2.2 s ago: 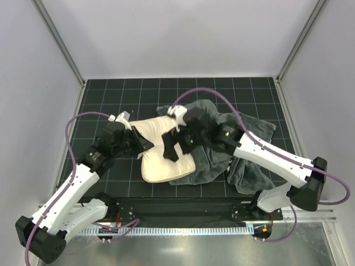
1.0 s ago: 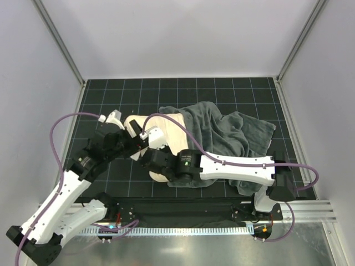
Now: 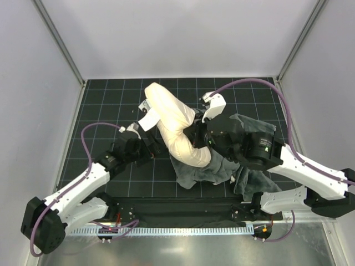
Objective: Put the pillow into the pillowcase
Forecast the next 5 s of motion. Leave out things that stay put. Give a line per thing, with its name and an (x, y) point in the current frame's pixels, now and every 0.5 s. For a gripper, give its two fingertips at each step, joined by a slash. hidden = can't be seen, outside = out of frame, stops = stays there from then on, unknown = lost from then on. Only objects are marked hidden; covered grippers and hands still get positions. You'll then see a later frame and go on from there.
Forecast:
cream pillow: (190, 132) (192, 130) (193, 130) (194, 129) (193, 129) (187, 131) (181, 133) (179, 131) (179, 115) (184, 85) (180, 83)
zebra pillowcase with grey lining: (227, 153) (228, 153) (229, 153) (230, 152) (228, 152) (226, 153) (225, 154) (221, 154) (211, 151) (189, 142) (170, 138)
robot's left gripper: (153, 158)/(167, 149) (165, 166)/(176, 154) (184, 163)/(194, 153) (188, 133)/(188, 133) (170, 130)/(170, 130) (165, 136)/(165, 136) (160, 139)/(160, 139) (158, 140)/(158, 140) (154, 123)/(154, 123) (138, 85)/(138, 85) (157, 109)/(157, 109)
robot's right gripper: (185, 130)/(186, 130) (189, 126)/(190, 126) (190, 126)/(190, 125) (195, 130)/(195, 130) (176, 130)/(191, 126) (205, 123)/(222, 122) (192, 130)/(210, 129) (196, 137)/(206, 137) (196, 117)/(196, 117) (196, 101)/(196, 101) (205, 79)/(205, 79)

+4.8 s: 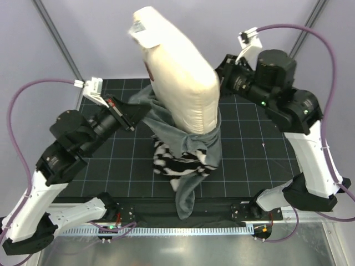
cream pillow: (181, 84) (178, 82) (184, 89) (175, 103) (189, 99) (195, 103) (223, 107) (159, 126) (169, 128) (242, 96) (154, 106)
zebra pillowcase with grey lining: (182, 141) (155, 134) (201, 132) (168, 142) (171, 136) (185, 127) (220, 114) (159, 132) (172, 127) (240, 105) (150, 103)
robot's left gripper: (149, 105)/(149, 105) (143, 82)/(143, 82) (153, 100)/(153, 100) (136, 98)/(136, 98) (157, 90)/(157, 90) (123, 100)/(123, 100) (150, 91)/(150, 91) (99, 71)/(99, 71) (129, 58)/(129, 58) (175, 51)/(175, 51) (85, 34)/(85, 34)
robot's right gripper: (200, 79)/(200, 79) (190, 99)/(190, 99) (224, 72)/(224, 72) (199, 88)/(200, 88) (247, 72)/(247, 72) (218, 95)/(218, 95) (265, 66)/(266, 66) (219, 75)/(219, 75) (242, 61)/(243, 61) (284, 33)/(285, 33) (168, 30)/(168, 30)

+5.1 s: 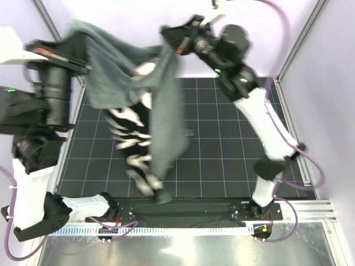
cream pillow: (143, 108) (136, 108) (179, 131) (188, 136) stops
zebra pillowcase with grey lining: (139, 103) (138, 106) (184, 130) (196, 136) stops
robot's left gripper: (77, 30)/(77, 30) (153, 36)/(153, 36) (237, 119)/(237, 119) (262, 116)/(262, 116) (257, 127)/(275, 134) (217, 142)/(235, 148) (172, 154)/(189, 160) (160, 159)/(177, 166) (158, 160)/(176, 167) (145, 155)/(165, 159) (137, 155)/(157, 158)
robot's right gripper: (161, 30)/(162, 30) (193, 57)/(193, 57) (249, 108)/(250, 111) (287, 96)/(299, 113) (282, 100)/(296, 116) (251, 96)/(262, 105) (216, 101)/(230, 104) (232, 116)/(233, 116) (276, 103)/(287, 116) (249, 112)/(263, 121) (241, 145)/(253, 155)

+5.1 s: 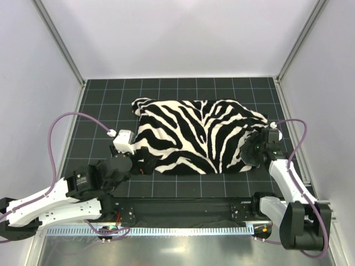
zebra pillowcase with grey lining: (198, 136) (198, 136) (198, 136) (199, 136) (201, 137) (203, 138) (204, 138) (205, 138) stops
robot's left gripper: (136, 155)/(156, 158) (133, 157)/(153, 160) (128, 159)/(148, 161) (129, 159)/(149, 161) (128, 159)/(148, 160) (132, 160)/(152, 161) (134, 160)/(154, 161) (134, 160)/(154, 162) (135, 161)/(156, 162) (124, 152)/(145, 152) (131, 157)/(149, 159)
robot's right gripper: (241, 147)/(251, 155) (275, 145)/(277, 148) (293, 146)/(299, 165) (242, 143)/(252, 153) (262, 147)/(262, 147) (263, 147)/(266, 151) (266, 150)/(266, 150) (281, 151)/(281, 151) (293, 137)/(300, 157) (242, 137)/(254, 142) (238, 144)/(250, 145)

